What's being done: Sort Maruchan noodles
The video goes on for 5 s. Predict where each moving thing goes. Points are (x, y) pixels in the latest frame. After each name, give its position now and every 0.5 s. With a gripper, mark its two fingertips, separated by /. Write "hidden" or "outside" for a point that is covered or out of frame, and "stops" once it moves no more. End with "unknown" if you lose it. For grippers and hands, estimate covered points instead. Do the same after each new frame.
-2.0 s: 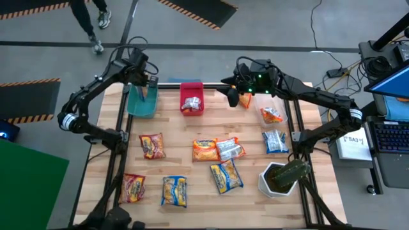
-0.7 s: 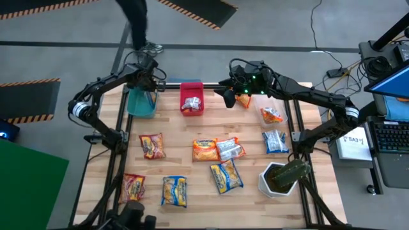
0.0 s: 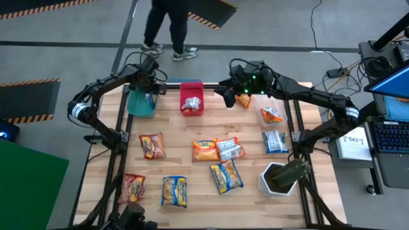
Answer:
orange noodle packet: (205, 150) (205, 150) (205, 150) (205, 150) (205, 150) (206, 150) (202, 142) (198, 136) (197, 136) (196, 135) (198, 133)
robot's left gripper: (153, 93)/(157, 93) (154, 85)/(159, 85) (180, 92)/(183, 95) (193, 119)/(194, 122) (200, 143)/(201, 146) (200, 158)/(201, 160) (192, 145)/(194, 147) (191, 140)/(192, 141) (189, 135)/(190, 137) stops
robot's right gripper: (215, 90)/(219, 83) (215, 92)/(219, 88) (212, 99)/(216, 98) (215, 122)/(220, 121) (225, 131)/(230, 127) (226, 135)/(230, 130) (222, 133)/(227, 129) (214, 128)/(219, 125) (208, 132)/(213, 129) (197, 133)/(200, 131) (197, 133)/(199, 132)

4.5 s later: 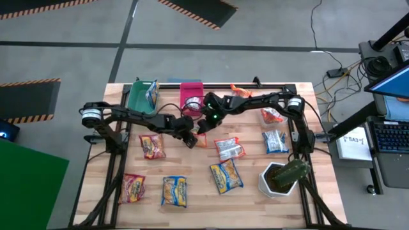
orange noodle packet: (196, 135) (198, 133) (201, 130) (220, 114) (247, 91) (266, 87) (278, 97) (280, 102) (279, 104) stops
robot's left gripper: (190, 136)/(192, 138) (191, 136)/(193, 138) (192, 135)/(194, 136) (186, 118)/(188, 120) (181, 108)/(183, 110) (181, 108)/(183, 110) (181, 105)/(183, 107) (181, 105)/(183, 106) (181, 104)/(183, 106) stops
robot's right gripper: (197, 133)/(200, 131) (197, 133)/(199, 132) (200, 131)/(200, 131) (217, 109)/(217, 109) (249, 84)/(249, 84) (270, 81)/(270, 81) (277, 92)/(277, 92) (279, 100)/(279, 100) (276, 101)/(279, 100) (275, 98)/(279, 96) (276, 87)/(279, 85)

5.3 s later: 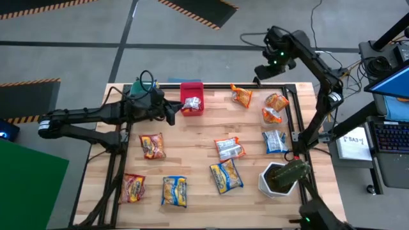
robot's left gripper: (182, 103)/(183, 104) (182, 107)/(184, 108) (195, 124)/(196, 125) (209, 140)/(211, 143) (220, 157)/(224, 164) (223, 165)/(226, 174) (220, 164)/(224, 172) (217, 164)/(219, 172) (221, 167)/(224, 175) (222, 171)/(222, 173) (222, 171)/(222, 171)
robot's right gripper: (265, 78)/(269, 77) (255, 79)/(258, 77) (249, 83)/(251, 80) (247, 109)/(248, 105) (256, 126)/(255, 122) (254, 131)/(253, 127) (252, 132)/(251, 127) stops

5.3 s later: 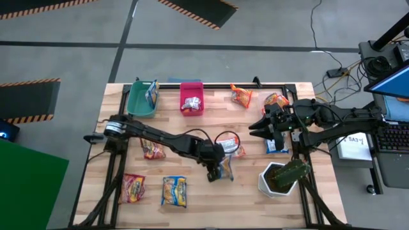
blue and yellow noodle packet: (223, 168) (220, 157) (198, 128) (160, 105) (137, 79) (137, 88) (138, 91) stops
robot's left gripper: (219, 165)/(219, 165) (216, 154)/(216, 154) (192, 125)/(192, 125) (156, 93)/(156, 93) (129, 71)/(129, 71) (132, 79)/(132, 79) (132, 81)/(132, 81) (136, 85)/(136, 85) (131, 83)/(131, 83) (138, 84)/(138, 84) (135, 83)/(135, 84)
robot's right gripper: (250, 133)/(249, 129) (250, 133)/(249, 129) (249, 133)/(249, 128) (245, 115)/(246, 112) (226, 88)/(228, 86) (220, 82)/(222, 80) (225, 74)/(227, 72) (225, 74)/(226, 73) (226, 76)/(227, 74) stops

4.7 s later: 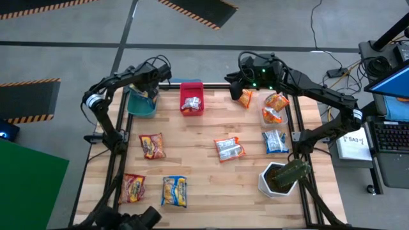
orange and white noodle packet: (229, 149) (229, 149) (229, 149) (229, 149) (229, 149) (229, 149) (229, 149) (229, 149) (229, 149) (218, 132) (214, 128)
robot's left gripper: (136, 85)/(136, 85) (144, 88)/(144, 88) (143, 94)/(146, 95) (154, 82)/(157, 84) (193, 102)/(194, 105) (189, 119)/(190, 122) (189, 120)/(190, 122) (192, 118)/(193, 120) (193, 117)/(195, 120) (199, 116)/(200, 118) (204, 119)/(205, 121)
robot's right gripper: (225, 78)/(227, 76) (226, 79)/(227, 77) (226, 81)/(227, 79) (226, 85)/(227, 83) (241, 96)/(242, 95) (256, 101)/(259, 100) (246, 110)/(251, 109) (236, 137)/(240, 134) (232, 149)/(232, 146) (216, 130)/(218, 128) (223, 125)/(225, 123)

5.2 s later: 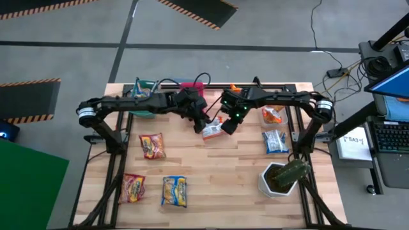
orange and white noodle packet: (214, 128) (214, 128) (214, 128) (213, 128) (213, 128) (216, 123) (221, 115) (229, 107) (247, 104) (266, 101) (269, 102)
robot's left gripper: (208, 121)/(209, 123) (197, 134)/(198, 136) (202, 128)/(203, 130) (203, 132)/(204, 134) (203, 133)/(204, 135) (203, 133)/(204, 135) (201, 130)/(202, 132) (202, 114)/(203, 116) (205, 98)/(206, 101) (203, 94)/(205, 96) (202, 94)/(204, 97)
robot's right gripper: (227, 127)/(229, 125) (229, 125)/(231, 124) (221, 122)/(226, 121) (218, 124)/(225, 123) (212, 125)/(218, 124) (207, 128)/(210, 127) (212, 124)/(212, 124) (227, 98)/(227, 98) (254, 82)/(254, 82) (267, 93)/(267, 93) (265, 97)/(265, 96)

